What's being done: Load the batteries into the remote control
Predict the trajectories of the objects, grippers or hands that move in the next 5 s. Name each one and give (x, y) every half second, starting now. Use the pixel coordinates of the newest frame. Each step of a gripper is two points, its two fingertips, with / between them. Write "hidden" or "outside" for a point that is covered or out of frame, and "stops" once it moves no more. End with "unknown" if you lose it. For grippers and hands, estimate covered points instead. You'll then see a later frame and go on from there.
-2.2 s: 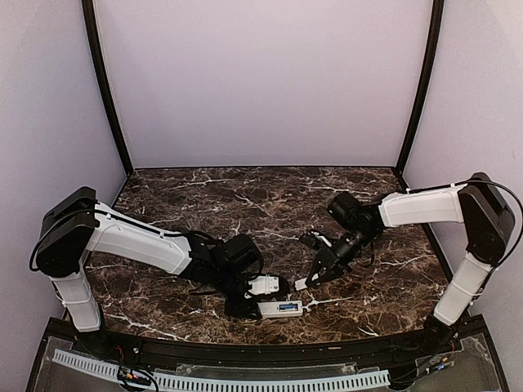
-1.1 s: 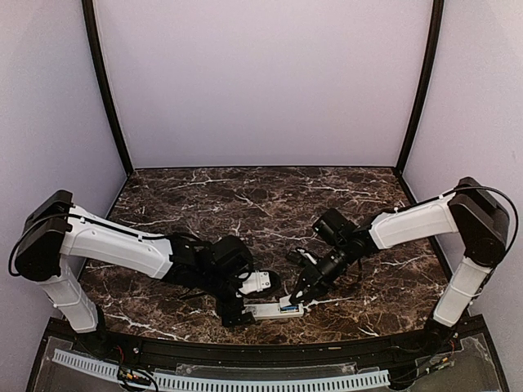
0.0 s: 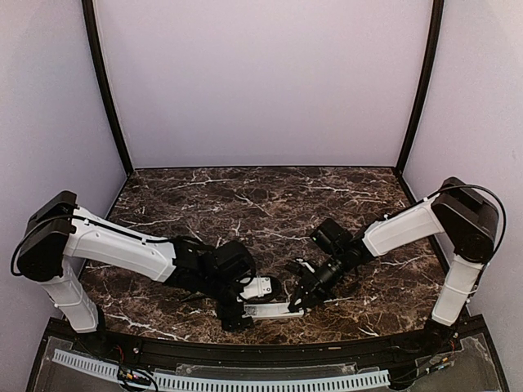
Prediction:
robot's left gripper: (249, 294)/(253, 327) (263, 291)/(265, 326) (279, 294)/(278, 329) (275, 258)/(282, 298) (266, 223)/(284, 256) (279, 295)/(281, 322) (283, 303)/(284, 321) (284, 301)/(285, 318) (287, 303)/(288, 316) (288, 296)/(290, 312) (291, 297)/(292, 311)

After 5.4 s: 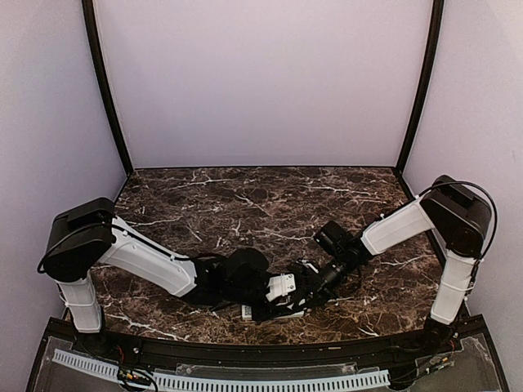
robot's left gripper: (290, 295)/(292, 313) (282, 303)/(284, 321) (284, 303)/(286, 316) (289, 302)/(290, 315) (289, 302)/(290, 315) (289, 302)/(290, 315) (289, 302)/(290, 314) (289, 302)/(290, 314) (289, 302)/(290, 314) (287, 297)/(289, 316) (281, 295)/(283, 316)
robot's right gripper: (296, 309)/(296, 309) (296, 309)/(296, 309) (296, 309)/(296, 309) (296, 309)/(296, 309) (294, 308)/(297, 309) (295, 306)/(300, 308) (301, 306)/(307, 308) (304, 307)/(312, 309) (302, 305)/(310, 307) stops

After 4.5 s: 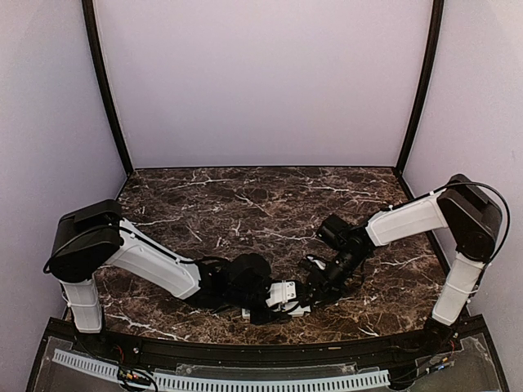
robot's left gripper: (287, 297)/(289, 316) (281, 295)/(283, 316) (286, 290)/(288, 298) (290, 298)/(291, 298) (290, 304)/(290, 304) (290, 303)/(290, 303) (289, 299)/(289, 301) (290, 288)/(293, 303) (288, 295)/(289, 317) (276, 303)/(277, 324) (277, 301)/(278, 321)

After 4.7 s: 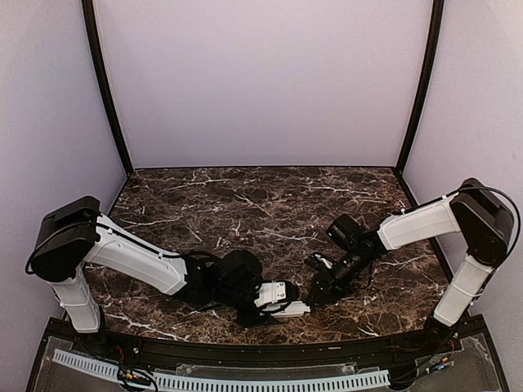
robot's left gripper: (276, 302)/(277, 323) (278, 301)/(279, 320) (277, 302)/(279, 321) (277, 302)/(279, 321) (277, 303)/(279, 321) (285, 297)/(286, 317) (292, 300)/(292, 301) (291, 307)/(291, 307) stops

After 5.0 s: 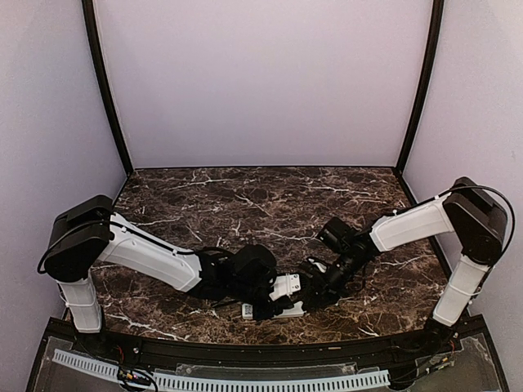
white remote control: (273, 310) (272, 310) (272, 310) (271, 310) (271, 310) (271, 310) (271, 309) (271, 290) (265, 223) (253, 172) (252, 190)
white battery cover: (293, 308) (292, 308) (291, 308) (290, 308) (290, 308) (290, 308) (290, 309) (289, 296) (277, 241) (257, 197) (258, 212)
robot's left gripper: (291, 307)/(291, 308) (290, 308)/(290, 308) (289, 307)/(289, 308) (285, 307)/(285, 308) (277, 286)/(280, 296) (209, 207)/(232, 224) (193, 204)/(219, 218) (194, 204)/(219, 218) (217, 210)/(236, 230) (255, 179)/(267, 206) (257, 183)/(261, 191)
robot's right gripper: (304, 309)/(307, 310) (303, 310)/(304, 310) (302, 311)/(303, 311) (303, 307)/(305, 308) (303, 287)/(309, 288) (262, 294)/(276, 277) (260, 318)/(267, 297) (263, 312)/(267, 301) (258, 194)/(263, 188) (247, 170)/(247, 162) (249, 176)/(248, 167)

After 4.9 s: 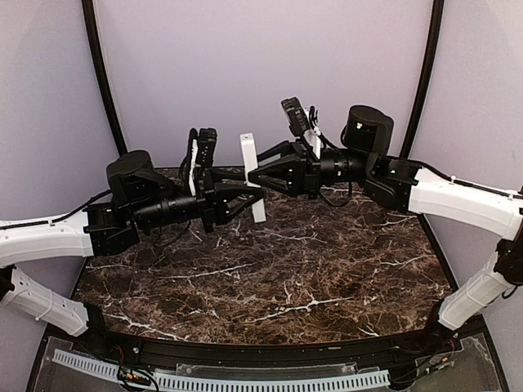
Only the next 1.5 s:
white remote control: (253, 178) (252, 227) (252, 271) (252, 276)
white battery cover: (257, 205) (261, 232) (264, 257) (266, 265)
robot's left gripper: (257, 183)/(261, 191) (254, 202)/(262, 208) (245, 271)/(254, 278) (241, 273)/(262, 292)
robot's right gripper: (249, 175)/(247, 166) (265, 169)/(280, 154) (295, 187)/(322, 179) (301, 199)/(329, 192)

